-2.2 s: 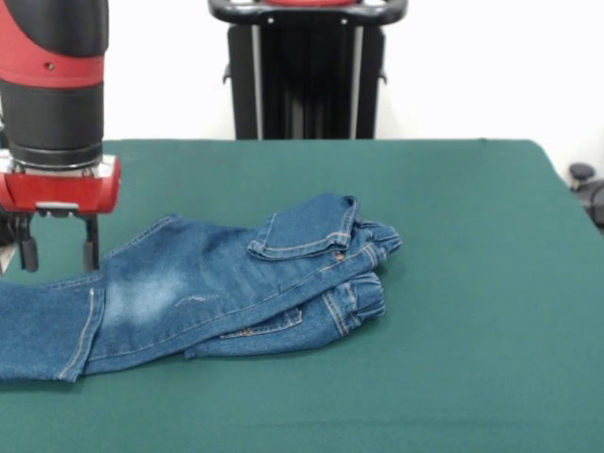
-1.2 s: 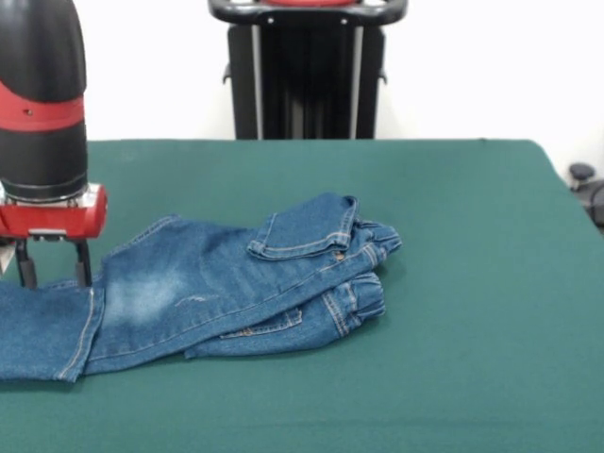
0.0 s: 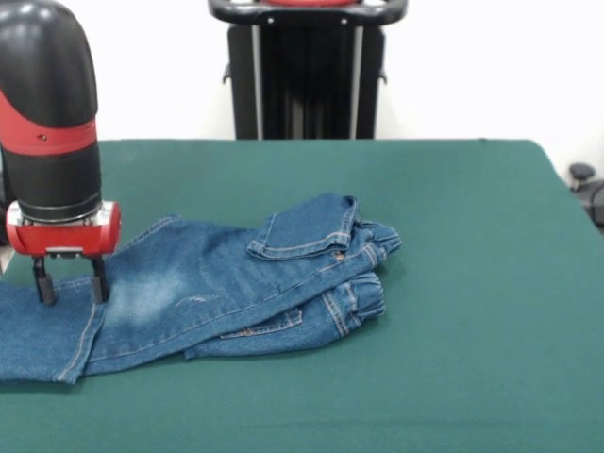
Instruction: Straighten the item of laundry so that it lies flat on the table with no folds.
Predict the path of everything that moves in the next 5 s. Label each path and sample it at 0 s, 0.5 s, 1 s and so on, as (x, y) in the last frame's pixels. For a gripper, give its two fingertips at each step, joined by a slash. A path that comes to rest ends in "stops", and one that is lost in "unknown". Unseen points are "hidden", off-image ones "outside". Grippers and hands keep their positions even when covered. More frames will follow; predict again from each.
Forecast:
gripper: (100, 304)/(62, 305) (84, 316)/(84, 316) (80, 321)/(80, 321) (80, 321)/(80, 321) (74, 314)/(74, 314) (40, 298)/(40, 298) (1, 298)/(1, 298) outside outside outside outside

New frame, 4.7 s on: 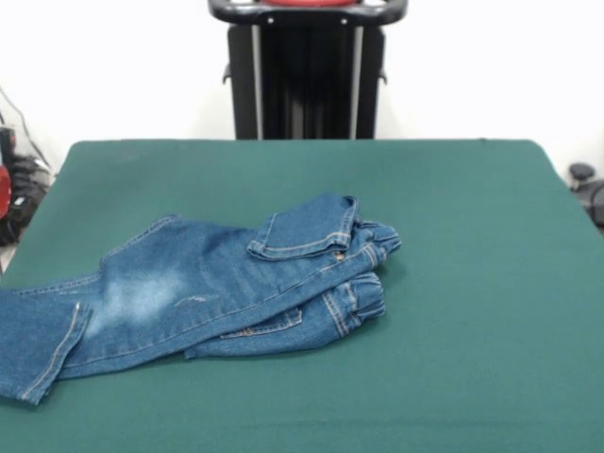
gripper: outside outside (28, 290)/(28, 290) (55, 299)/(55, 299) (87, 309)/(61, 312) (83, 310)/(33, 314) (90, 311)/(39, 315) (94, 312)/(43, 316) (93, 312)/(42, 315) (93, 312)/(42, 315) (77, 317)/(24, 320)

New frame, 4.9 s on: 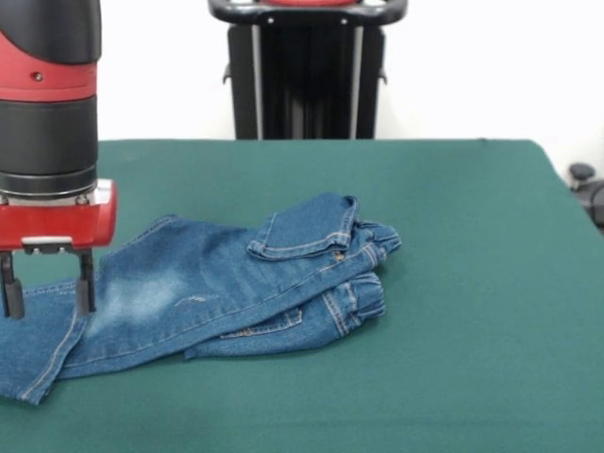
gripper: (82, 316)/(30, 319) (52, 341)/outside (75, 366)/(23, 369) (92, 364)/(42, 368) (95, 364)/(45, 368) (92, 365)/(44, 368) (89, 367)/(44, 370) (89, 374)/(45, 377) (89, 374)/(44, 377) (66, 374)/(59, 375) (52, 376)/(52, 376)

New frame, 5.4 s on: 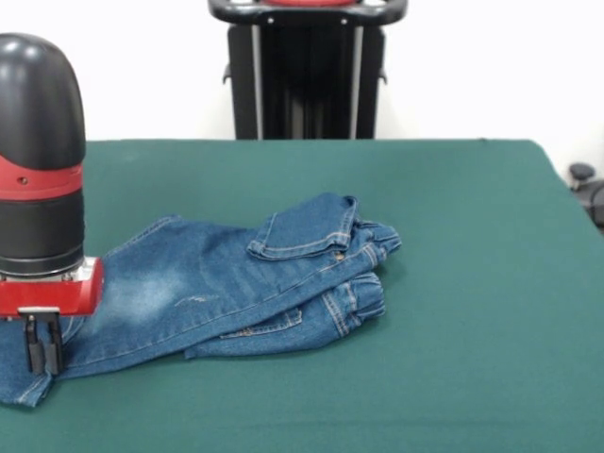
gripper: (53, 376)/(53, 376) (42, 366)/(42, 366) (10, 330)/(10, 330) outside outside outside outside outside outside outside outside

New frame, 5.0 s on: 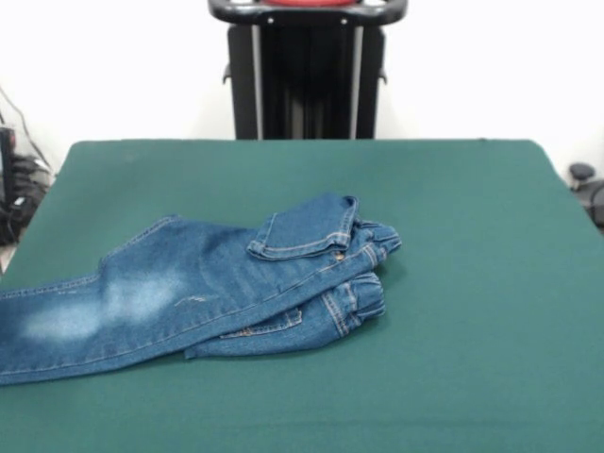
gripper: outside (15, 312)/outside (60, 309)/(14, 312) (71, 307)/(26, 310) (73, 310)/(29, 314) (84, 335)/(40, 338) (99, 347)/(57, 351) (99, 347)/(57, 351) (89, 343)/(46, 346) (70, 337)/(25, 339) (65, 335)/(20, 338)

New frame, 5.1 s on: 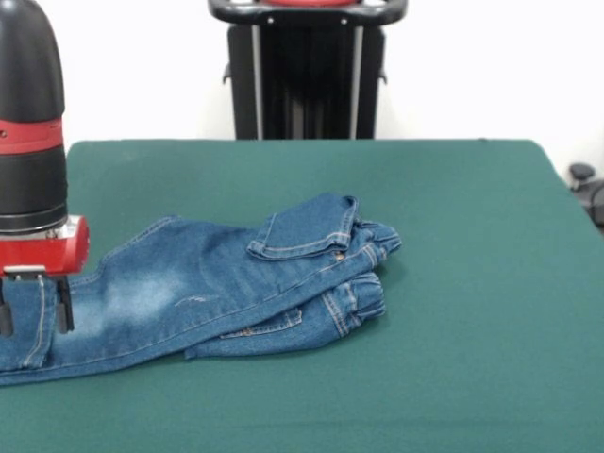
gripper: (64, 335)/(20, 338) (81, 342)/(39, 346) (86, 347)/(44, 350) (75, 349)/(43, 351) (54, 352)/(54, 352) (54, 352)/(54, 352) (55, 351)/(55, 351) (54, 335)/(54, 335) (47, 329)/(47, 329) (65, 325)/(22, 327) (53, 322)/(6, 323)

